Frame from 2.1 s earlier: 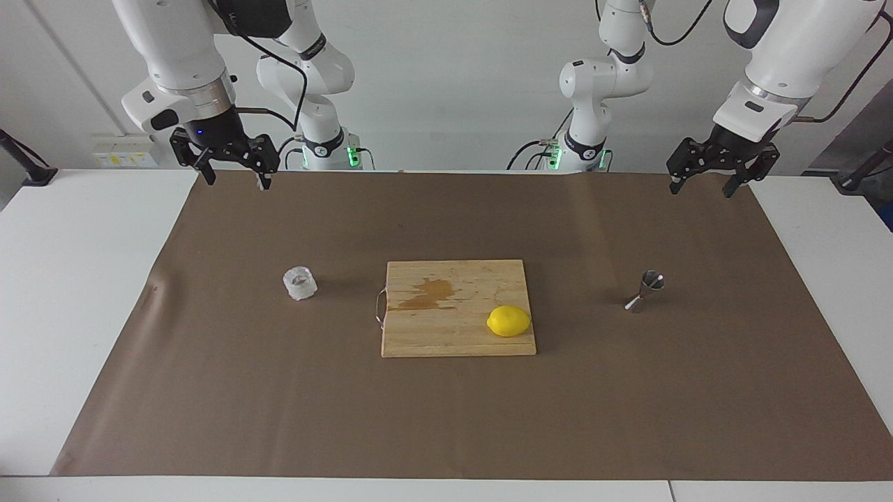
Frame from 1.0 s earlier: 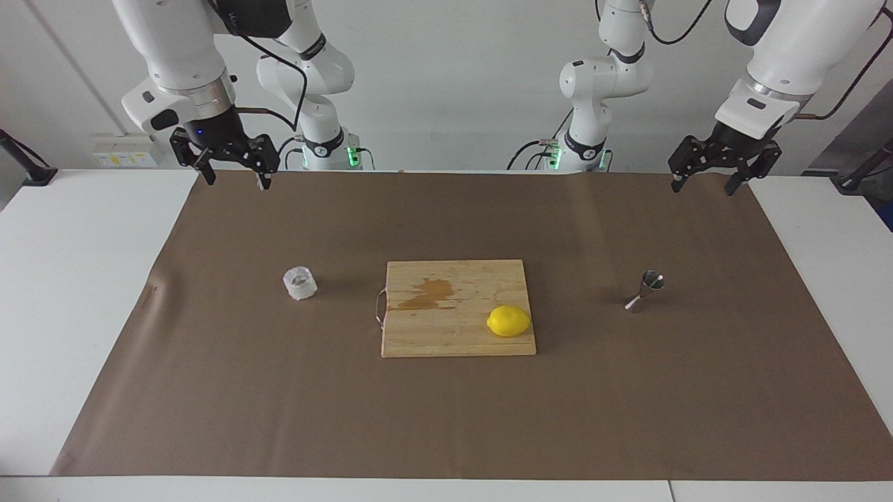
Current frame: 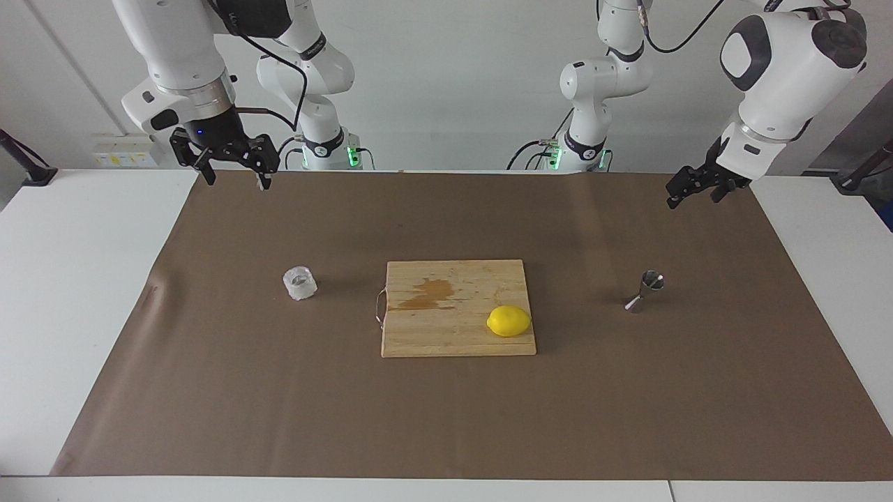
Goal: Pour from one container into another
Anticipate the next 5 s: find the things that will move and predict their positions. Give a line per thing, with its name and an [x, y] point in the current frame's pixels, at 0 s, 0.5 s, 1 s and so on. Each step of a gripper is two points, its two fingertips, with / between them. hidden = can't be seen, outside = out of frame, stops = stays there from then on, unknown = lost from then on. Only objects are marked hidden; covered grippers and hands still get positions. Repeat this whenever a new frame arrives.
robot's left gripper: [674, 205]/[715, 198] [670, 215]/[688, 194] [699, 259]/[684, 226] [693, 283]/[662, 251] [681, 282]/[647, 255] [672, 287]/[637, 261] [676, 292]/[640, 267] [676, 293]/[640, 268] [673, 293]/[641, 270] stops

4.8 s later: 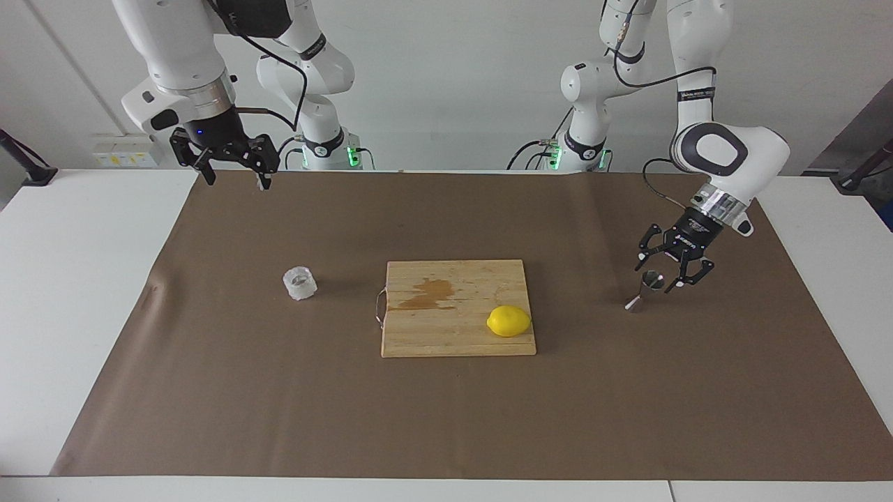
metal jigger: [645, 290] [644, 290] [643, 290] [637, 290] [603, 284] [547, 276] [477, 272] [454, 274] [439, 278] [430, 283] [430, 284]
robot's left gripper: [669, 292]/[641, 272] [662, 291]/[643, 277] [662, 291]/[643, 277] [657, 288]/[638, 273] [635, 280]/[617, 261] [564, 275]/[545, 255] [486, 270]/[469, 253] [460, 272]/[443, 256] [442, 282]/[427, 267] [436, 283]/[422, 268] [442, 286]/[420, 263]

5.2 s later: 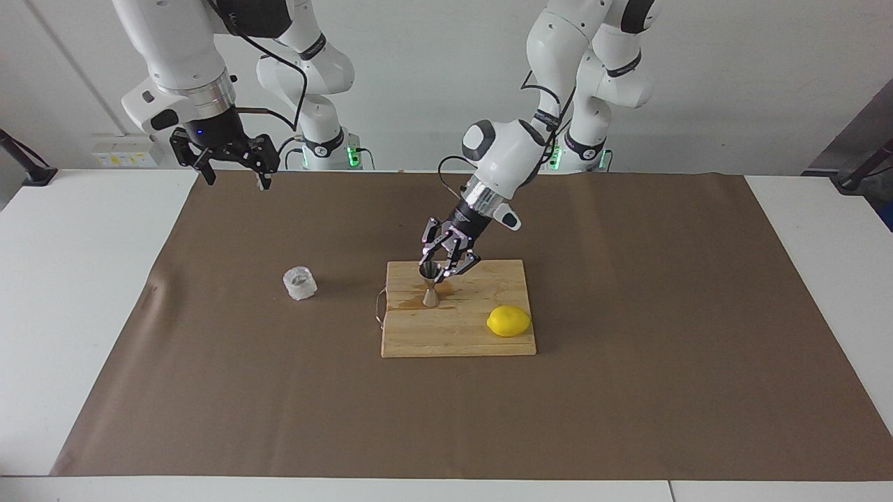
small clear cup: [300, 283] [300, 283] [300, 283] [300, 283] [300, 283] [300, 283] [300, 283] [300, 283] [301, 283] [311, 280] [324, 276]
robot's left gripper: [446, 287]/[419, 260] [466, 283]/[440, 250] [504, 288]/[484, 254] [535, 291]/[525, 261] [556, 293]/[567, 270] [581, 281]/[619, 271] [638, 262]/[684, 263] [697, 240]/[744, 243] [701, 211]/[750, 213] [670, 192]/[720, 192] [666, 189]/[714, 189]
robot's right gripper: [214, 181]/[266, 185] [214, 181]/[266, 185] [215, 181]/[266, 184] [219, 196]/[270, 184] [240, 232]/[280, 207] [257, 274]/[280, 242] [280, 294]/[294, 261] [294, 302]/[304, 270] [298, 302]/[306, 275] [302, 298]/[307, 281] [324, 291]/[332, 274]

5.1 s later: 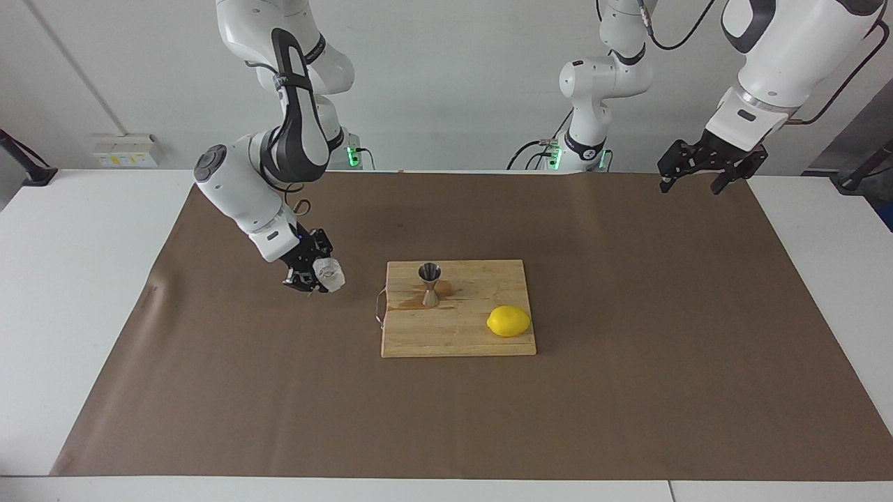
small clear cup: [328, 275] [354, 272] [391, 271] [409, 274] stops
robot's right gripper: [331, 290]/[340, 272] [353, 288]/[363, 271] [380, 289]/[390, 272] [402, 294]/[408, 278] [401, 293]/[403, 278] [403, 292]/[401, 277] [404, 292]/[399, 278] stops

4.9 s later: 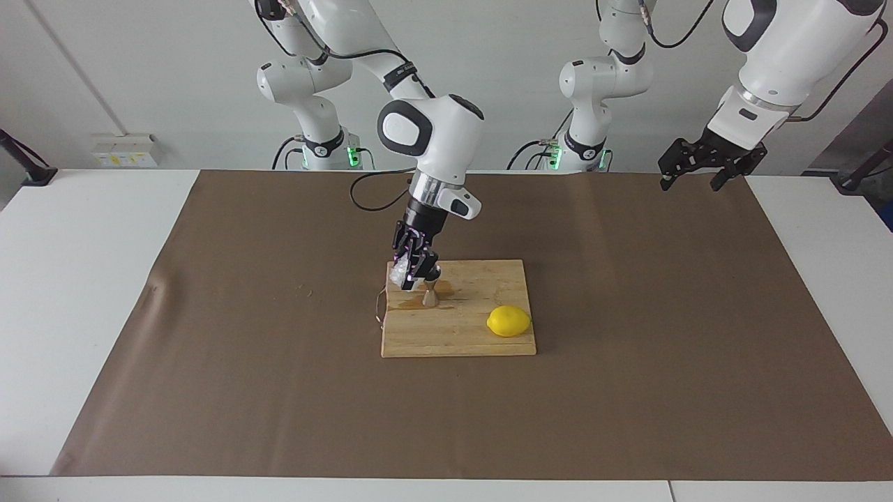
small clear cup: [406, 273] [410, 272] [410, 271] [397, 271] [382, 275] [358, 279] [310, 286] [303, 289] stops
robot's right gripper: [407, 288]/[398, 275] [409, 287]/[401, 274] [410, 284]/[403, 271] [390, 287]/[388, 272] [356, 296]/[360, 279] [318, 301]/[323, 283] [308, 302]/[313, 284] [301, 305]/[305, 287] [297, 309]/[304, 274] [279, 287]/[298, 252] [245, 250]/[287, 227]

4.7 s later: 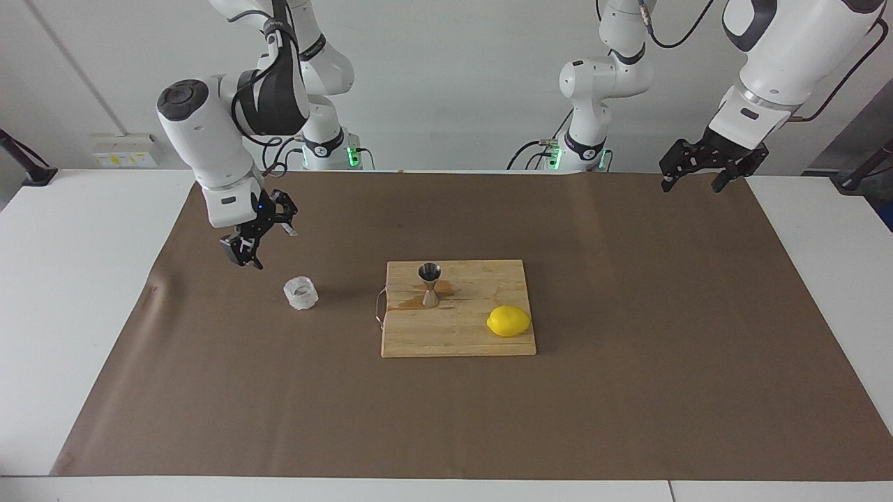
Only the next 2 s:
robot's right gripper: [260, 266]/[290, 235] [238, 241]/[286, 226] [233, 213]/[280, 215] [222, 199]/[271, 202] [219, 197]/[268, 200]

